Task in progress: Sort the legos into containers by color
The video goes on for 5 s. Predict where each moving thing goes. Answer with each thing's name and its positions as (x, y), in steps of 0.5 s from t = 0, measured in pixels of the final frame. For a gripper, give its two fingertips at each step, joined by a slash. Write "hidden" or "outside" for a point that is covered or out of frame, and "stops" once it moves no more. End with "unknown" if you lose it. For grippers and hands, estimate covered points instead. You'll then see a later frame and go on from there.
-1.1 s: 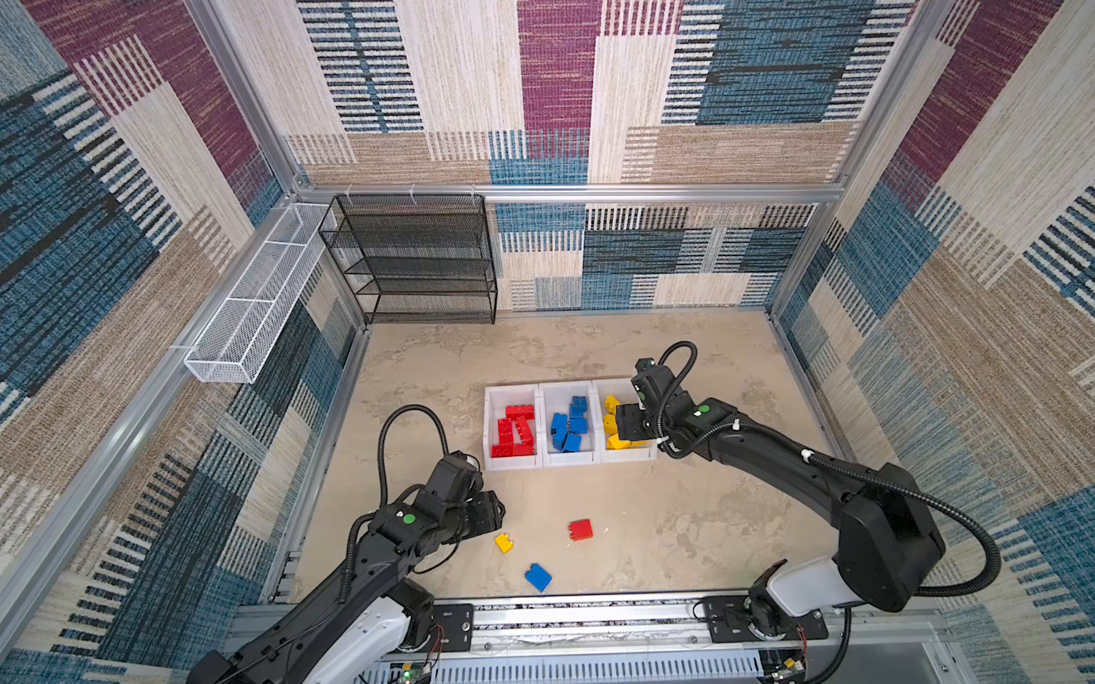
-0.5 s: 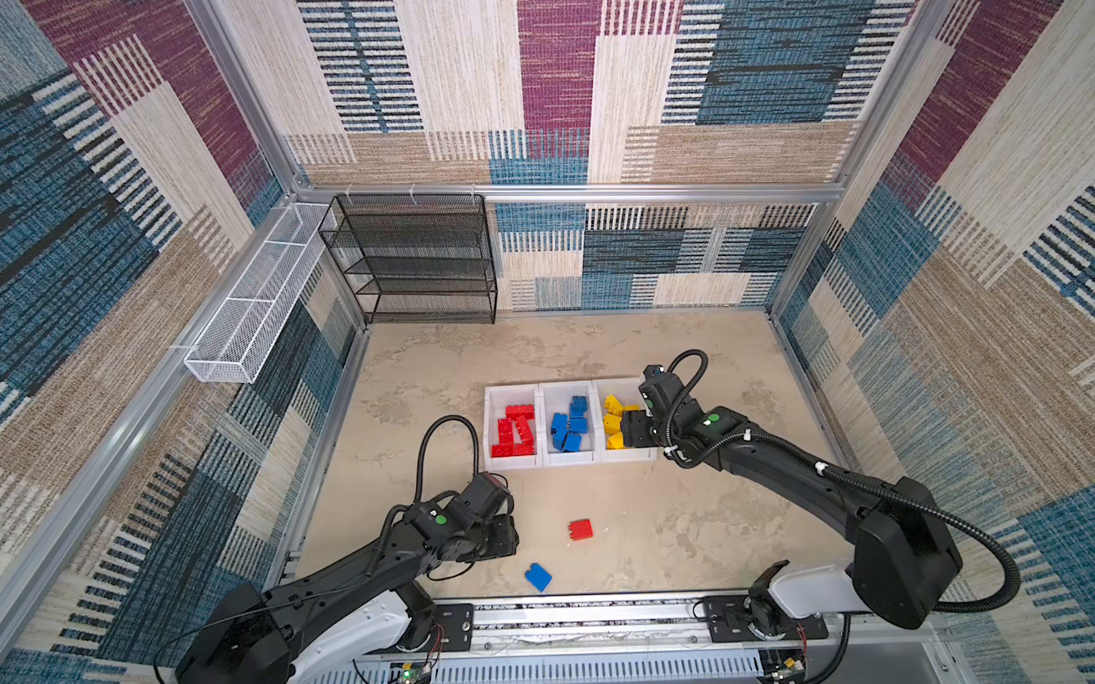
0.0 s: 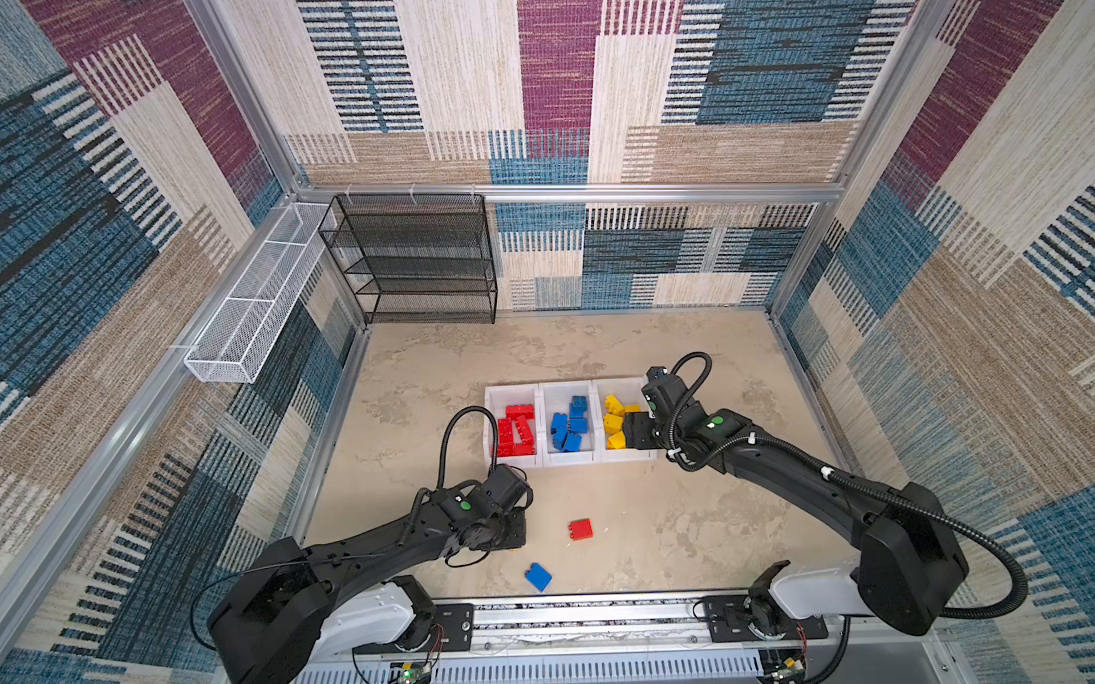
red lego brick: (580, 528) (580, 528) (580, 528) (580, 528) (580, 528) (580, 528) (580, 528) hidden hidden hidden (505, 433)
robot's left gripper: (509, 537)/(522, 536) (529, 519)/(537, 520) (601, 421)/(609, 423) (608, 404)/(626, 408) (579, 406)/(601, 410) (518, 413)/(553, 414) (481, 429)/(525, 423) (465, 439)/(510, 432) (464, 449)/(508, 443) (461, 453)/(505, 447) (455, 470)/(498, 461)
robot's right gripper: (623, 427)/(656, 426) (628, 425)/(661, 425) (652, 421)/(686, 424) (663, 433)/(696, 439) (659, 437)/(692, 443) (649, 451)/(679, 455) (608, 481)/(638, 477) (570, 525)/(599, 513) (571, 536)/(593, 527) (544, 477)/(562, 469) (509, 434)/(532, 423)

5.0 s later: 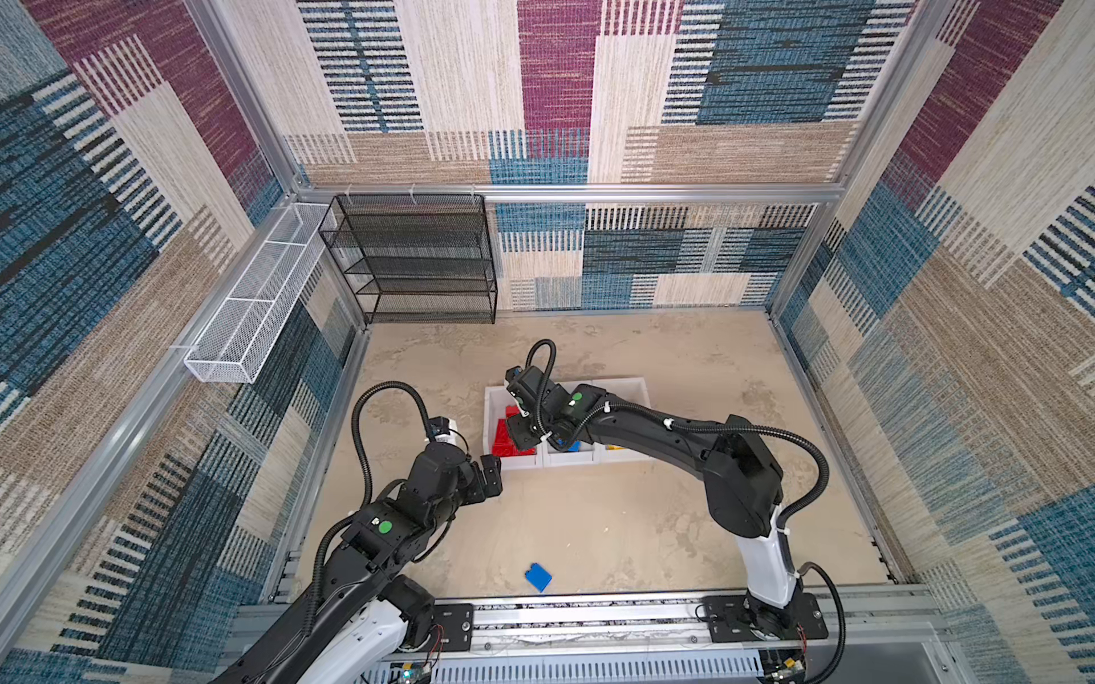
blue lego brick: (537, 576) (537, 576) (537, 576) (537, 576) hidden hidden hidden (563, 426) stops
robot's left gripper: (455, 470)/(498, 460) (459, 477)/(502, 468) (485, 499)/(523, 495) (510, 541)/(543, 549) (525, 560)/(555, 578) (529, 565)/(552, 582) (550, 530)/(568, 541) (566, 411)/(584, 416) (550, 403)/(589, 410) (471, 405)/(517, 406) (395, 435)/(439, 424)
robot's right gripper: (509, 434)/(532, 423) (527, 429)/(553, 418) (572, 432)/(601, 425) (594, 435)/(623, 432) (599, 438)/(629, 435) (601, 439)/(631, 436) (614, 427)/(644, 426) (632, 427)/(661, 428) (635, 432)/(665, 434) (650, 424)/(688, 425) (716, 425)/(762, 433)

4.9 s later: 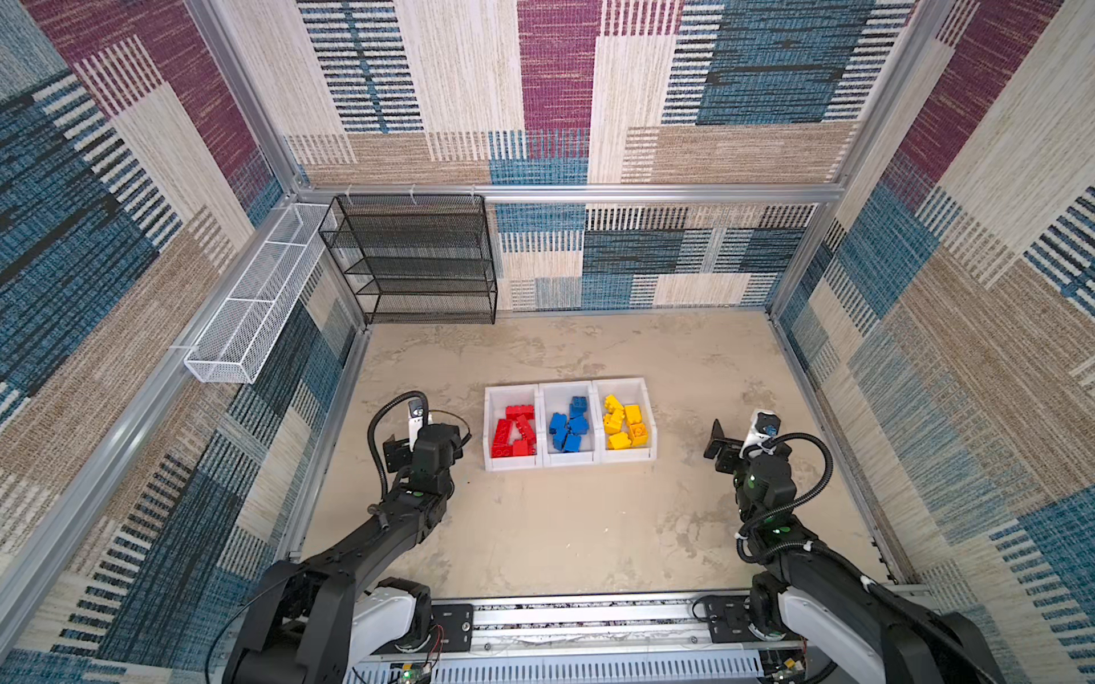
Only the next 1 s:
robot's left gripper: (397, 436)/(442, 426) (398, 424)/(440, 416) (408, 416)/(449, 410)
robot's right gripper: (715, 422)/(762, 430) (706, 396)/(750, 399) (712, 398)/(756, 402)

